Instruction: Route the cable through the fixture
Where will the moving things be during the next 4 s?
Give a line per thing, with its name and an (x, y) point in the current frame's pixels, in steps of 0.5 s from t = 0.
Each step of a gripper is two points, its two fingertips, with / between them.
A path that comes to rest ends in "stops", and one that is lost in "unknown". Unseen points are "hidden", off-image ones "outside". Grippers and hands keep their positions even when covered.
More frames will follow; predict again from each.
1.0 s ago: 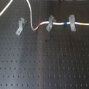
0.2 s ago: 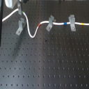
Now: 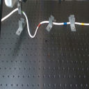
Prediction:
white cable with colored bands: (38, 28) (38, 28) (38, 27) (38, 27) (39, 26) (39, 25) (40, 24) stops
robot gripper: (20, 14)/(21, 12) (19, 14)/(20, 12) (17, 14)/(19, 13) (16, 14)/(17, 12) (16, 16)/(17, 14) (15, 20)/(16, 18) (14, 24)/(15, 22) stops

